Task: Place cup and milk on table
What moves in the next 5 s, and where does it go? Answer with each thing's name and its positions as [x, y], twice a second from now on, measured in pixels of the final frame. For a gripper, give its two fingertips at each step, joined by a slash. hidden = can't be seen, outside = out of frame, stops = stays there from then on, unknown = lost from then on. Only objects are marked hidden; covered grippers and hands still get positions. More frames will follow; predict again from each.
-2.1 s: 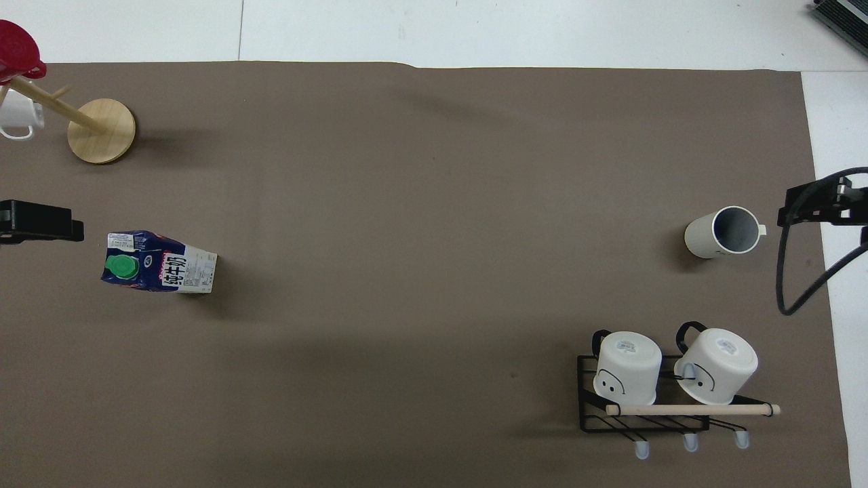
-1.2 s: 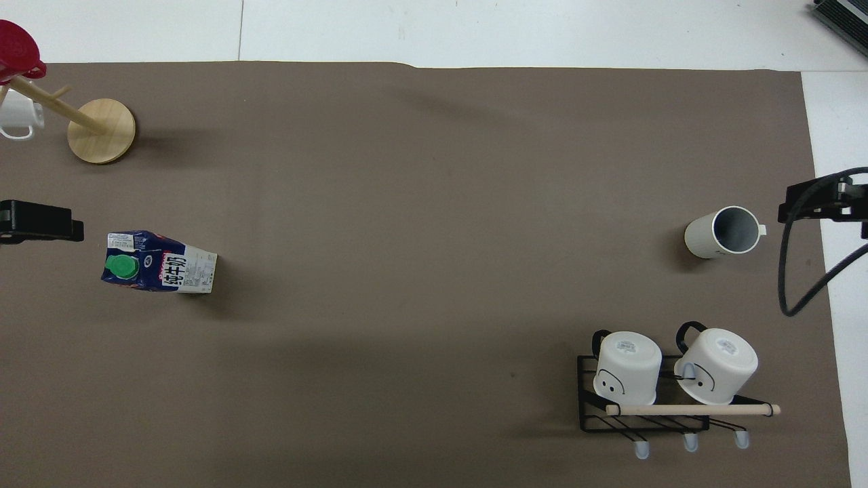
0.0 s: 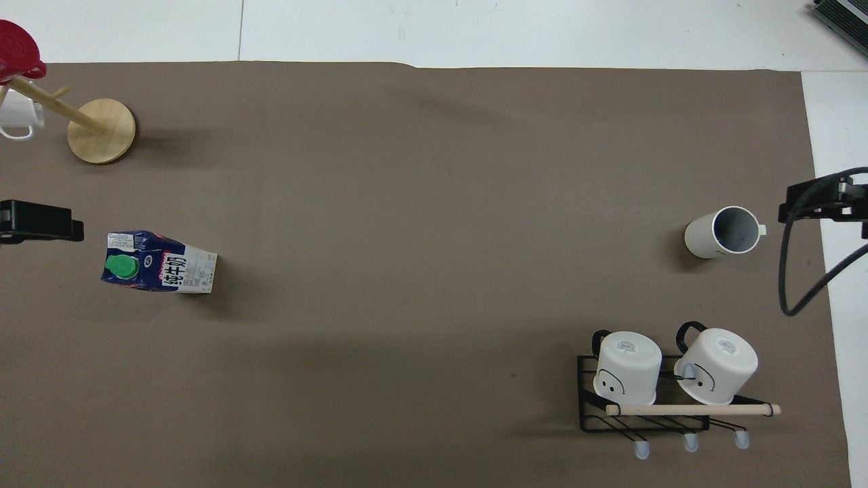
plain white cup: [723, 232] [723, 232] [723, 232] [723, 232] [723, 232] [723, 232] [723, 232] [723, 232] [719, 232] [679, 217] [594, 220]
robot's left gripper: [64, 230]/outside [64, 230]/outside [64, 230]/outside [64, 230]/outside [74, 242]/outside [74, 243]/outside [74, 263]/outside [111, 281]/[36, 285] [126, 284]/[58, 276] [138, 284]/[75, 272] [147, 275]/[87, 264]
robot's right gripper: [864, 228]/[786, 214] [865, 229]/[787, 214] [866, 230]/[787, 215] outside/[791, 212] [831, 202]/[759, 192] [756, 208]/[698, 202] [745, 223]/[693, 218] [721, 233]/[684, 230] [699, 232]/[697, 232] [671, 211]/[669, 210] [568, 215]/[566, 214]

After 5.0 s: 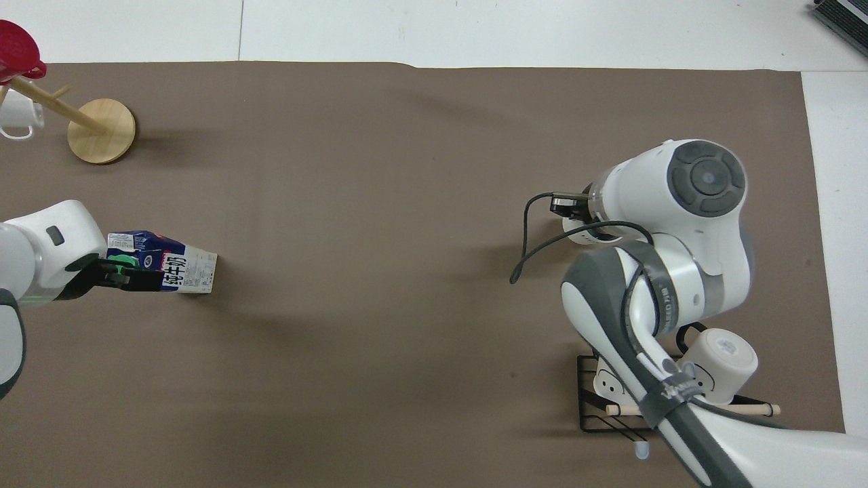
plain white cup: [594, 220] hidden hidden hidden hidden hidden [452, 256] stops
blue milk carton with green cap: [159, 263] [159, 263] [159, 263] [156, 262] [151, 251] [182, 243] [250, 256] [327, 273] [354, 273] [360, 269] [361, 268]
robot's left gripper: [147, 275]/[87, 264] [148, 270]/[102, 261] [141, 268]/[112, 262] [138, 266]/[113, 262] [130, 254]/[104, 254] [175, 244]/[147, 247] [263, 260]/[237, 264] [329, 276]/[304, 279] [350, 268]/[326, 272] [367, 262]/[315, 273] [307, 251]/[240, 262]
robot's right gripper: [568, 215]/[566, 214] [484, 232]/[482, 232] [437, 239]/[435, 238] [427, 250]/[425, 250] [439, 251]/[423, 246] [463, 238]/[414, 219] [576, 203]/[518, 180] [725, 206]/[654, 192] [793, 225]/[717, 217] [789, 222]/[713, 218] [786, 222]/[710, 218]

